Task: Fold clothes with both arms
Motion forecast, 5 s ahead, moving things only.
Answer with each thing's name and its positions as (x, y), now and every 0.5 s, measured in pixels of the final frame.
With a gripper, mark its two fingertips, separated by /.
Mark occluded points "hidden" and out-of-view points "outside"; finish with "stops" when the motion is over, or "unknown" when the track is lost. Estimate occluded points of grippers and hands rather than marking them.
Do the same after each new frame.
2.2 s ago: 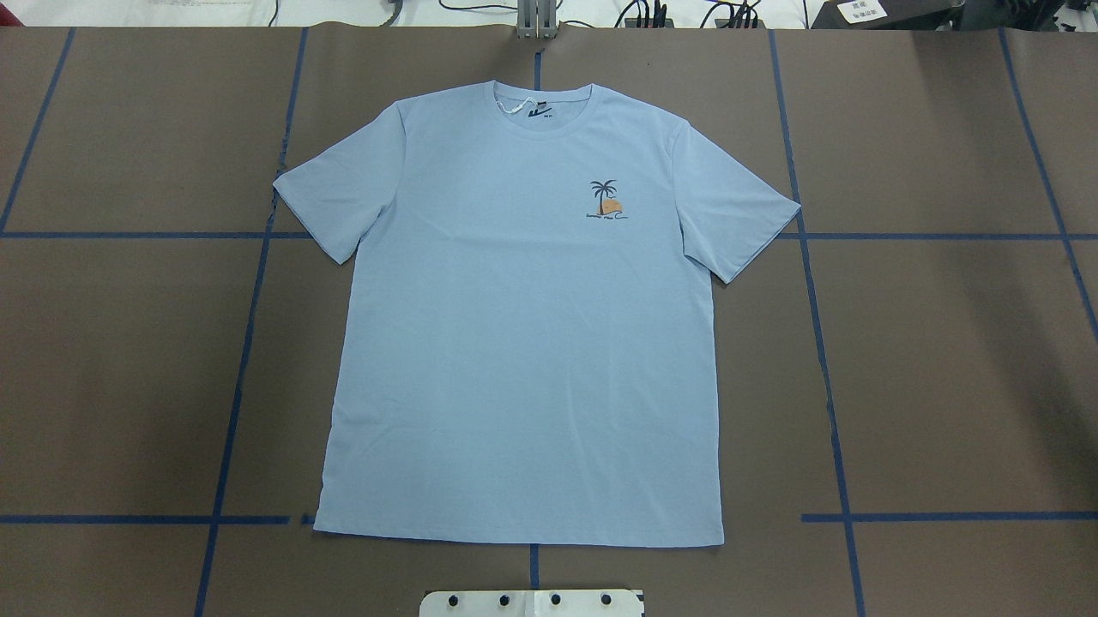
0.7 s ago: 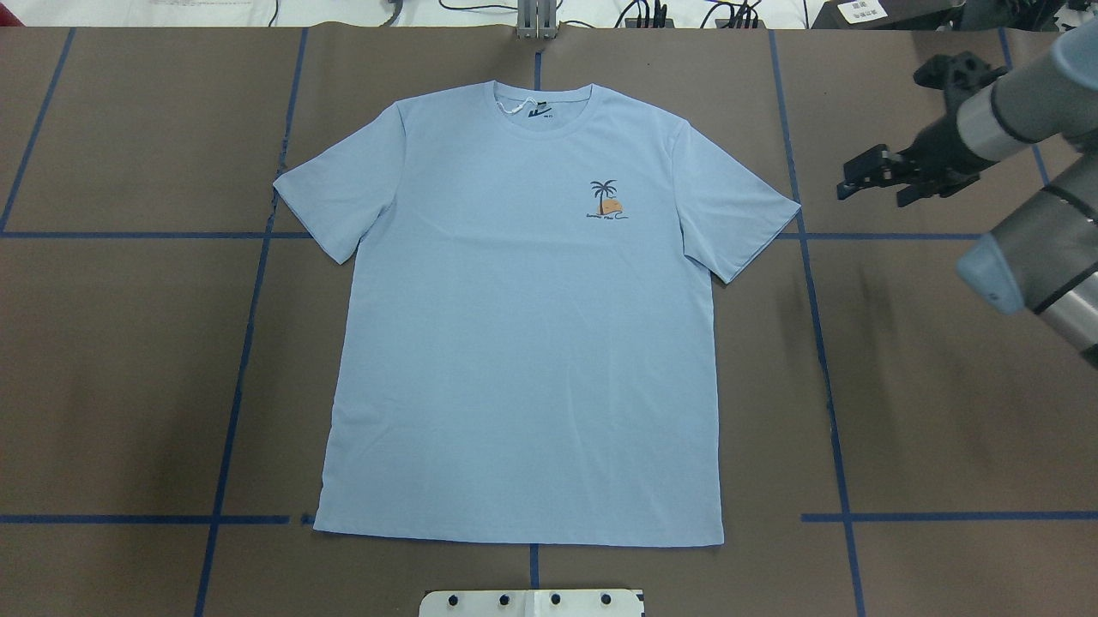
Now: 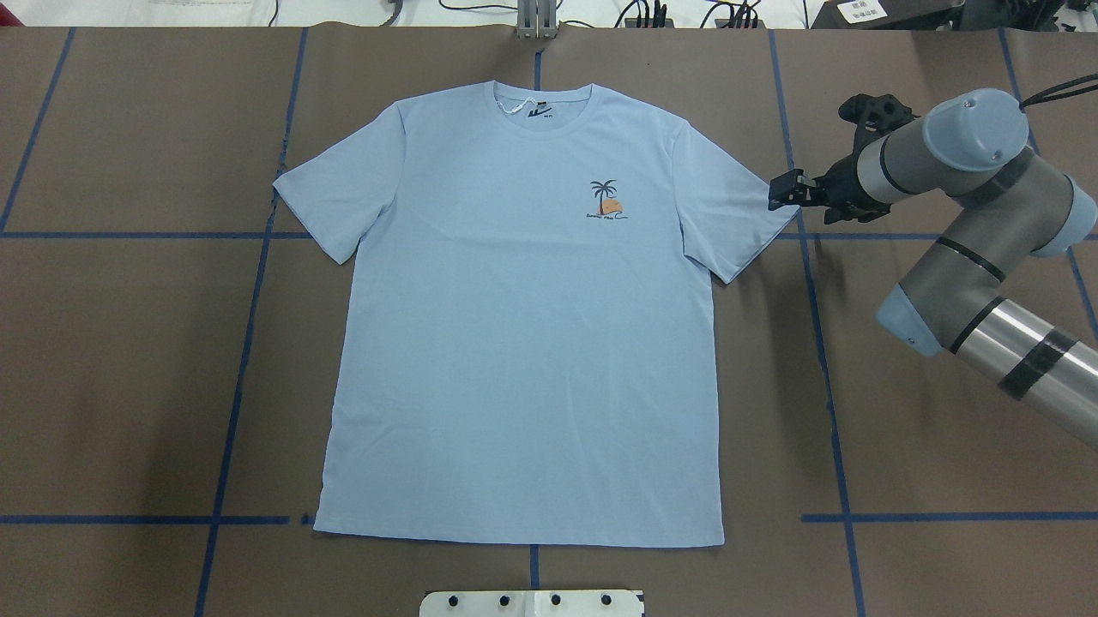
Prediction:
robot's left gripper: outside outside outside outside outside outside outside outside/(16, 200) (144, 182)/(194, 182) (246, 184)/(296, 179) (260, 181)/(305, 176)
robot's right gripper: (772, 206)/(824, 218) (773, 206)/(814, 217) (774, 204)/(805, 212) (781, 202)/(781, 202) (708, 196)/(708, 197) (629, 183)/(630, 184) (558, 193)/(593, 210) (507, 221)/(564, 252) (541, 272)/(602, 304) (563, 282)/(625, 314) (564, 283)/(626, 315)

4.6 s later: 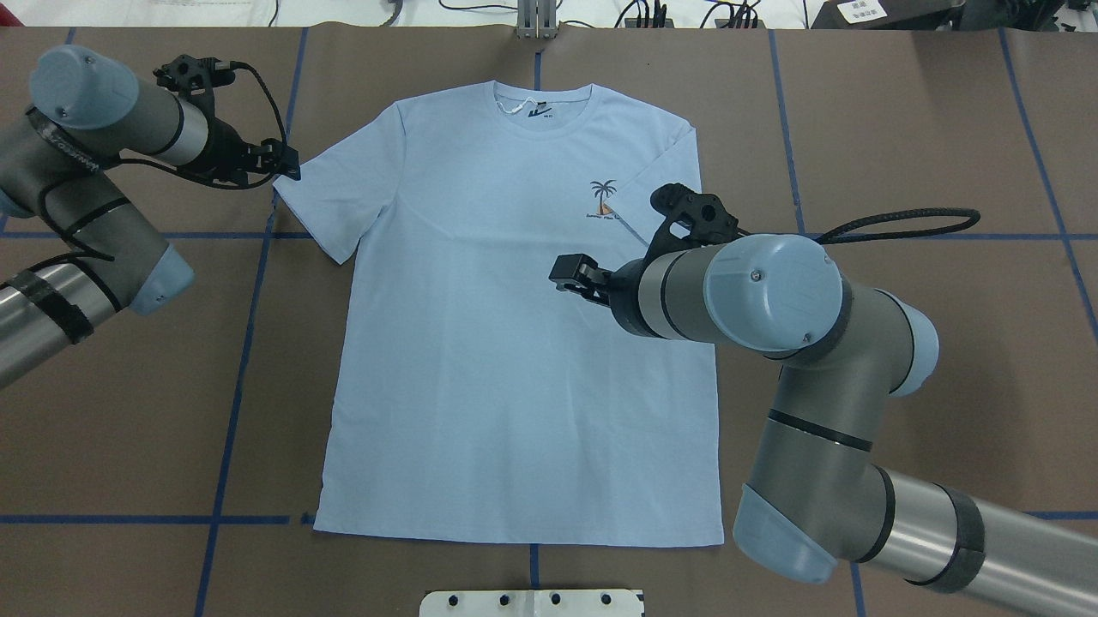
robot's left gripper: (250, 182)/(298, 177) (264, 181)/(307, 176) (270, 184)/(306, 180) (286, 183)/(296, 182) (325, 173)/(326, 173) (407, 176)/(408, 176) (432, 157)/(433, 157) (439, 175)/(461, 164) (421, 241)/(465, 216) (399, 276)/(446, 249) (353, 309)/(402, 281)
robot's right gripper: (564, 283)/(626, 315) (564, 283)/(626, 315) (565, 281)/(627, 313) (564, 282)/(626, 314) (565, 282)/(626, 314) (572, 285)/(634, 316) (575, 287)/(636, 319) (578, 291)/(638, 323) (603, 386)/(666, 420) (642, 458)/(703, 499) (656, 501)/(715, 546)

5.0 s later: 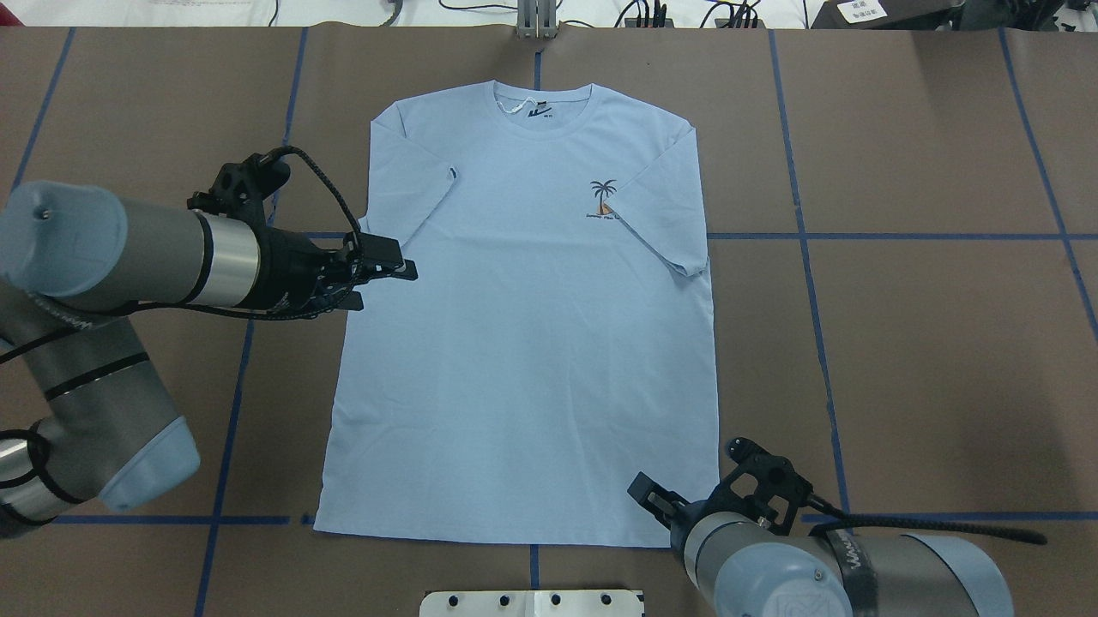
robot's left gripper: (352, 310)/(401, 282) (351, 317)/(401, 288) (354, 318)/(404, 289) (354, 319)/(404, 290) (354, 334)/(404, 302) (338, 457)/(392, 426) (295, 527)/(346, 502) (294, 536)/(339, 514) (301, 537)/(338, 518) (312, 535)/(340, 521) (326, 532)/(336, 528)
robot's right gripper: (657, 502)/(716, 547) (679, 510)/(734, 552) (688, 516)/(737, 552) (706, 529)/(725, 543) (717, 538)/(718, 538) (716, 523)/(717, 524) (717, 519)/(719, 520) (721, 518)/(722, 519) stops

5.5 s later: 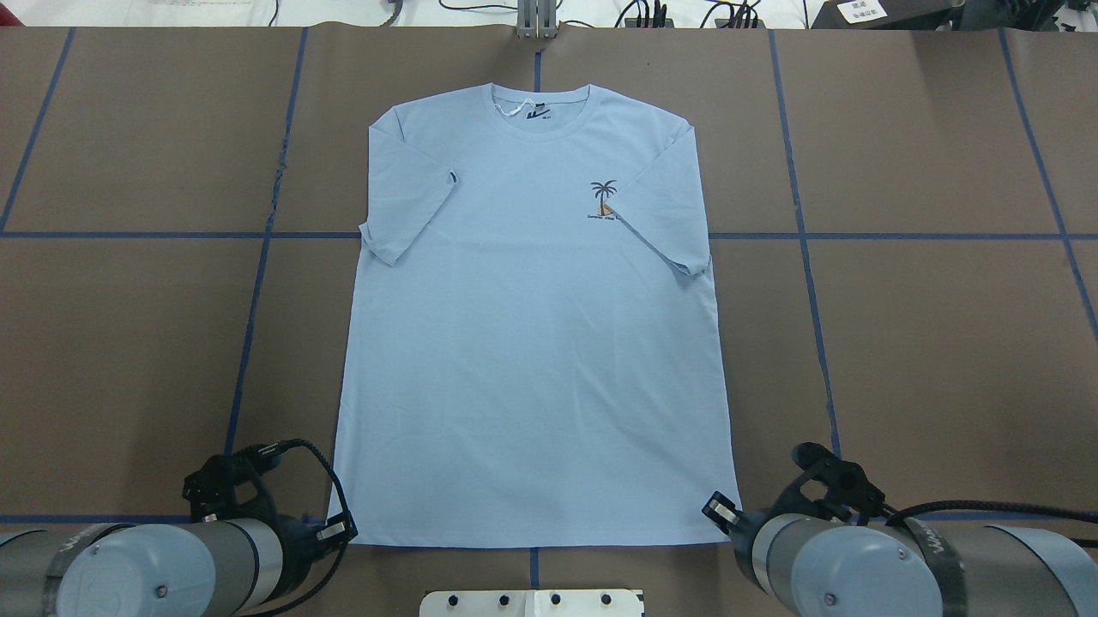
light blue T-shirt: (534, 326) (544, 366) (542, 348) (540, 299) (538, 273) (535, 253) (531, 242) (525, 231) (519, 222) stops
robot's left gripper: (336, 540)/(336, 540) (336, 604)/(336, 604) (340, 518)/(340, 517) (353, 343)/(354, 343) (354, 238)/(354, 238) (363, 186)/(363, 186) (358, 171)/(358, 171) (348, 156)/(348, 156) (341, 145)/(341, 145) (338, 146)/(344, 143) (347, 152)/(359, 147)
robot's right gripper: (735, 531)/(736, 532) (763, 572)/(764, 573) (752, 470)/(754, 471) (730, 311)/(731, 311) (714, 214)/(715, 215) (699, 178)/(700, 179) (695, 164)/(696, 164) (688, 158)/(689, 159) (684, 154)/(685, 155) (666, 144)/(689, 153) (664, 180)/(709, 201)

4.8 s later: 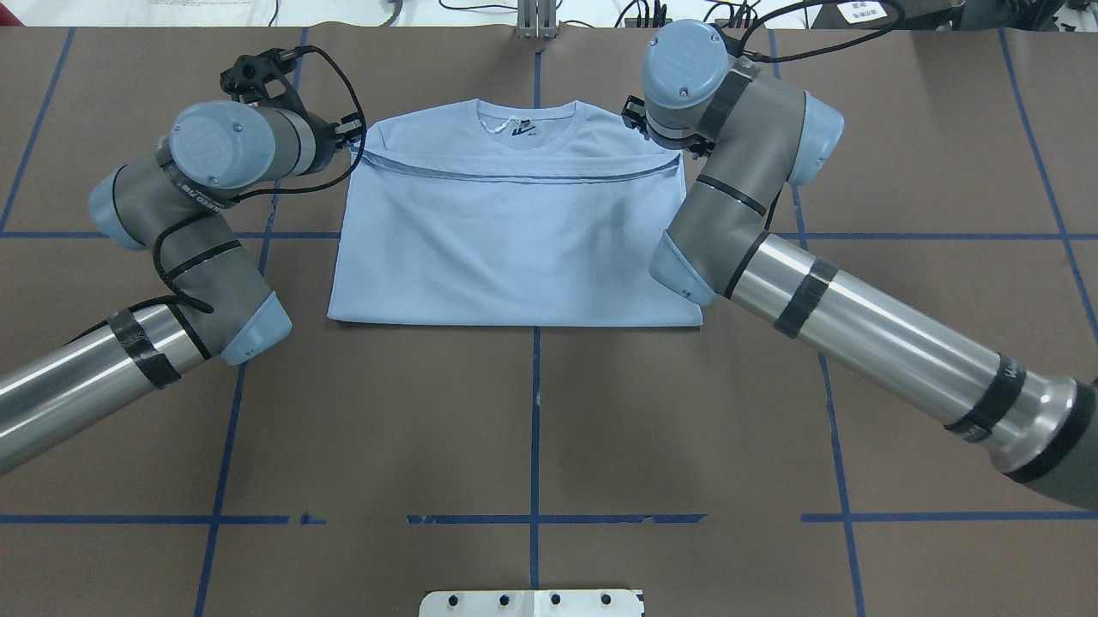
light blue T-shirt: (516, 219) (516, 219) (516, 219) (516, 219) (516, 219) (518, 225) (549, 289) (591, 376) (606, 423) (621, 466) (621, 466)
robot's left gripper: (339, 146)/(350, 142) (349, 151)/(361, 145) (349, 147)/(361, 141) (346, 145)/(358, 139) (343, 146)/(355, 139) (344, 143)/(357, 137) (351, 140)/(364, 133) (368, 174)/(387, 164) (385, 234)/(420, 211) (366, 357)/(414, 324) (387, 432)/(429, 404)
robot's right gripper: (654, 141)/(695, 157) (678, 234)/(722, 263) (674, 283)/(713, 319) (674, 296)/(712, 330) (679, 306)/(700, 325) (684, 319)/(685, 320) (703, 424)/(704, 425) outside outside (706, 527)/(779, 581) (675, 395)/(741, 446)

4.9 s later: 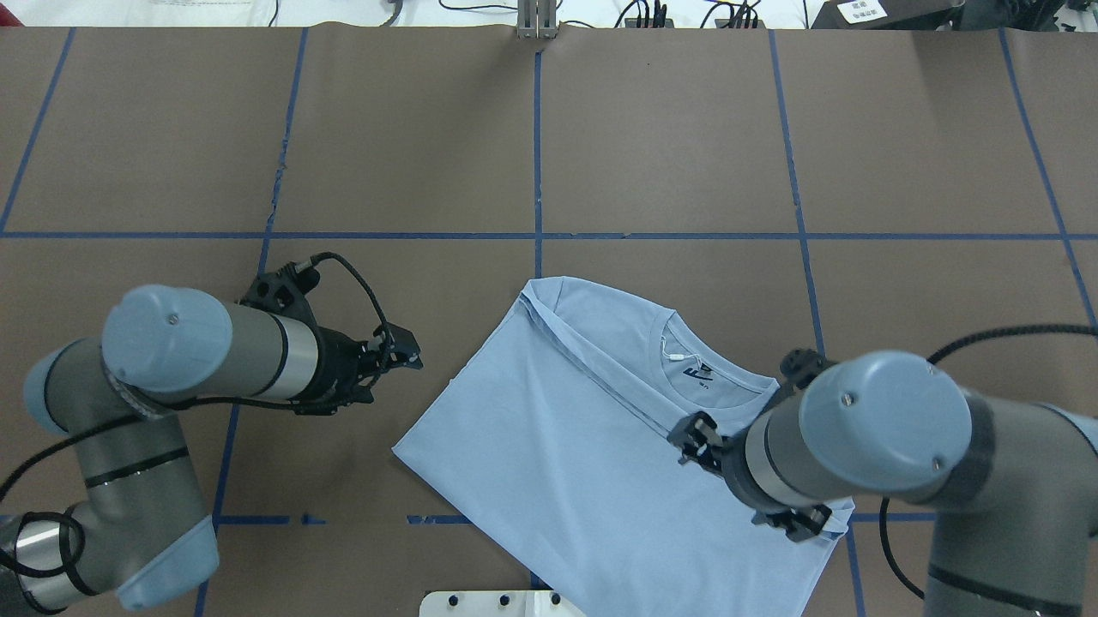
light blue T-shirt: (621, 466) (621, 466) (623, 466) (622, 465) (610, 442) (587, 397) (570, 353) (549, 312) (542, 302) stops
robot's left gripper: (383, 425)/(427, 396) (391, 451)/(429, 426) (397, 452)/(423, 435) (405, 441)/(407, 440) (393, 385)/(394, 385) (415, 230)/(416, 230) (453, 154)/(455, 153) (452, 134)/(453, 133) (434, 125)/(437, 123) (404, 143)/(430, 127) (388, 156)/(415, 140)
robot's right gripper: (678, 405)/(743, 457) (665, 384)/(730, 432) (668, 376)/(731, 424) (669, 365)/(730, 412) (669, 351)/(730, 399) (653, 335)/(712, 385) (654, 324)/(712, 373) (643, 327)/(702, 374) (629, 344)/(692, 381) (617, 394)/(687, 406) (587, 422)/(655, 418)

